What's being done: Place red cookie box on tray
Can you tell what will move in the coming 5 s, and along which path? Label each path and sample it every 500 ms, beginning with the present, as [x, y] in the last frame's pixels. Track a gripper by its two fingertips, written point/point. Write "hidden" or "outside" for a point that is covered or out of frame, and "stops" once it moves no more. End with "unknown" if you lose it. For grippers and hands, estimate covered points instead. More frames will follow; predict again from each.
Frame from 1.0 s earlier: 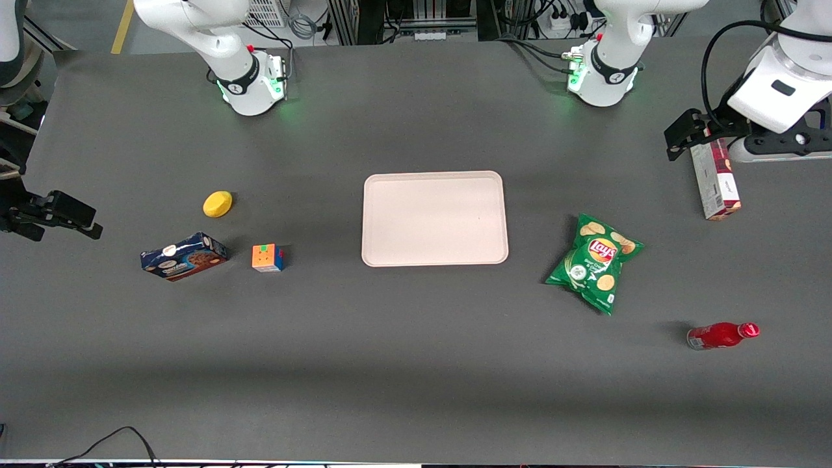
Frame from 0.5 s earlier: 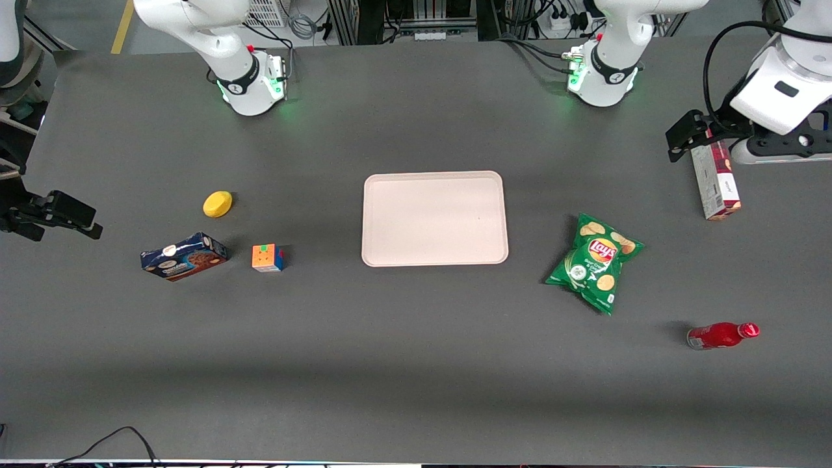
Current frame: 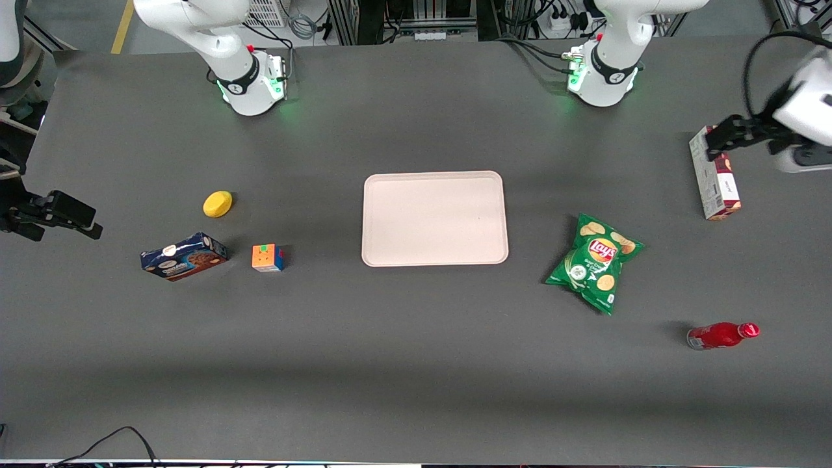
red cookie box: [715, 172] [715, 172] [715, 172] [715, 172] [715, 172] [715, 172] [715, 172] [715, 172] [715, 173] [717, 178] [710, 192]
gripper: [709, 156]/[766, 150] [788, 158]/outside [788, 160]/outside [766, 167]/[814, 164] [743, 164]/[783, 163] [729, 162]/[767, 162] [713, 170]/[749, 168] [701, 166]/[734, 163] [710, 167]/[720, 167] [714, 172]/[720, 172] [714, 187]/[722, 188]

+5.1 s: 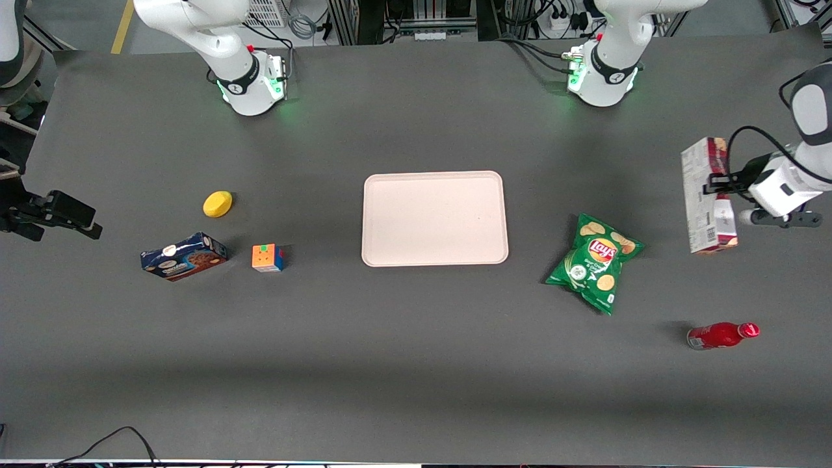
red cookie box: [709, 195] [618, 195] [522, 190] [500, 206] [486, 204] stops
gripper: [706, 189]/[714, 190] [616, 191]/[624, 190] [515, 183]/[524, 182] [494, 201]/[502, 201] [478, 197]/[485, 197] [478, 196]/[486, 196] [477, 200]/[490, 200] [467, 203]/[500, 200] [485, 207]/[523, 201] [582, 212]/[626, 206] [677, 185]/[728, 178]

